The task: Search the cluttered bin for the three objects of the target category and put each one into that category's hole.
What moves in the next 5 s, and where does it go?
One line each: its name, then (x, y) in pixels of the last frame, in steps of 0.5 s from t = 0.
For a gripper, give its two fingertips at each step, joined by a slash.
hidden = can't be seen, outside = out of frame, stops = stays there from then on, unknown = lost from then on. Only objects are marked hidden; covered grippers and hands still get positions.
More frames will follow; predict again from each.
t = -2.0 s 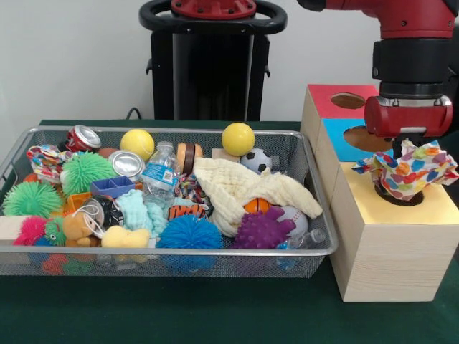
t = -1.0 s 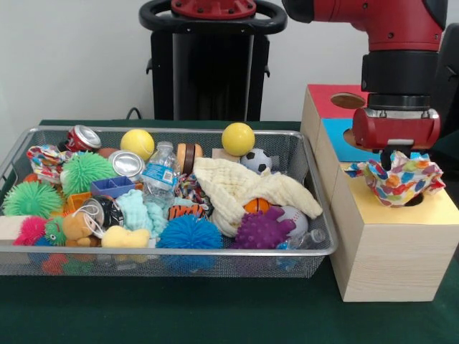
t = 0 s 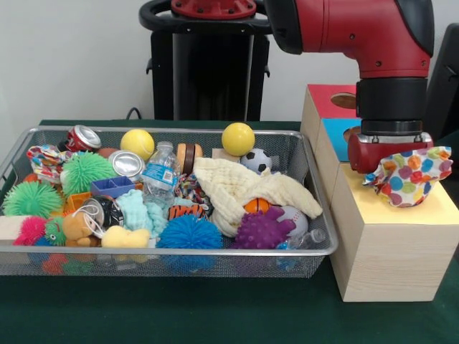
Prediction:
gripper: (386, 219)/(386, 219) (387, 221)/(387, 221) (390, 220)/(390, 220) (391, 219)/(391, 219) (390, 212)/(390, 212) (385, 206)/(385, 206) (394, 206)/(381, 206) (396, 206)/(379, 205) (395, 205)/(379, 205) (384, 203)/(384, 203) (384, 200)/(384, 200)

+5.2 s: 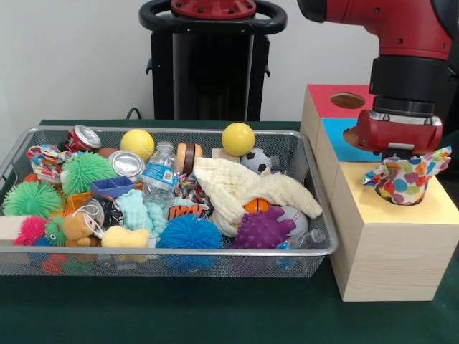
gripper: (385, 198)/(385, 198) (385, 193)/(385, 193) (400, 192)/(380, 190) (399, 192)/(379, 190) (391, 191)/(384, 191) (385, 191)/(385, 191) (383, 190)/(383, 190) (384, 185)/(384, 185) (384, 185)/(384, 185) (384, 185)/(384, 185) (402, 184)/(377, 182)

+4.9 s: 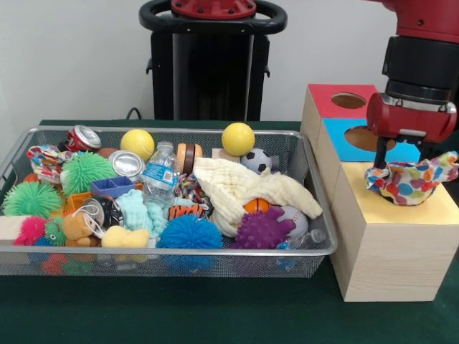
gripper: (401, 185)/(381, 183) (402, 183)/(374, 180) (402, 182)/(374, 179) (401, 179)/(373, 176) (397, 169)/(370, 167) (398, 167)/(371, 164) (403, 156)/(376, 154) (414, 139)/(387, 137) (421, 130)/(393, 128) (435, 124)/(405, 122) (437, 119)/(407, 117)

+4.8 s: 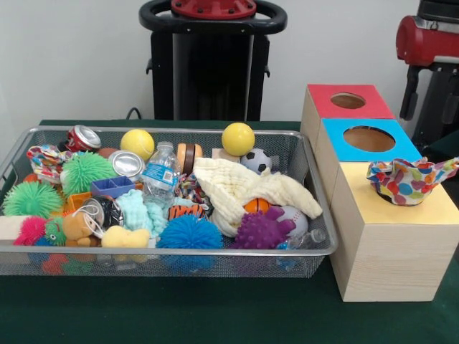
gripper: (438, 119)/(408, 117) (426, 120)/(410, 119) (414, 121)/(414, 121) (415, 123)/(415, 123) (430, 135)/(430, 135) (451, 143)/(451, 143) (451, 144)/(451, 144) (441, 149)/(441, 149) (431, 151)/(431, 151) (427, 153)/(427, 153) (426, 161)/(426, 161)

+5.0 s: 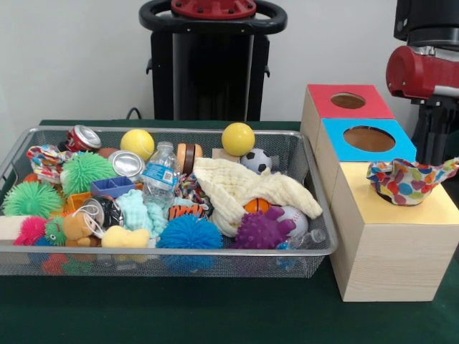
crumpled polka-dot paper: (408, 181) (408, 181) (408, 181) (408, 181) (405, 180) (405, 180) (405, 179) (407, 179) (413, 176) (421, 173) (423, 173)
gripper: (426, 161)/(426, 161) (432, 165)/(432, 165) (424, 171)/(424, 171) (405, 181)/(405, 181) (387, 184)/(387, 184) (386, 184)/(386, 184) (382, 184)/(382, 184) (383, 183)/(383, 183) (374, 187)/(374, 187) (378, 189)/(378, 189) (388, 190)/(388, 190)

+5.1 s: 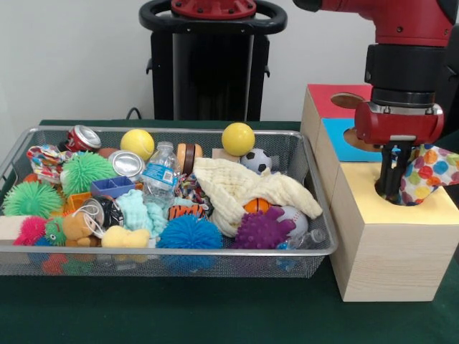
crumpled polka-dot paper: (423, 173) (423, 173) (423, 174) (421, 176) (419, 178) stops
gripper: (386, 190)/(386, 190) (389, 192)/(389, 192) (389, 193)/(389, 193) (386, 195)/(386, 195) (381, 199)/(381, 199) (379, 204)/(379, 204) (378, 212)/(378, 212) (378, 212)/(378, 212) (379, 208)/(379, 208) (382, 192)/(382, 192) (382, 185)/(382, 185)

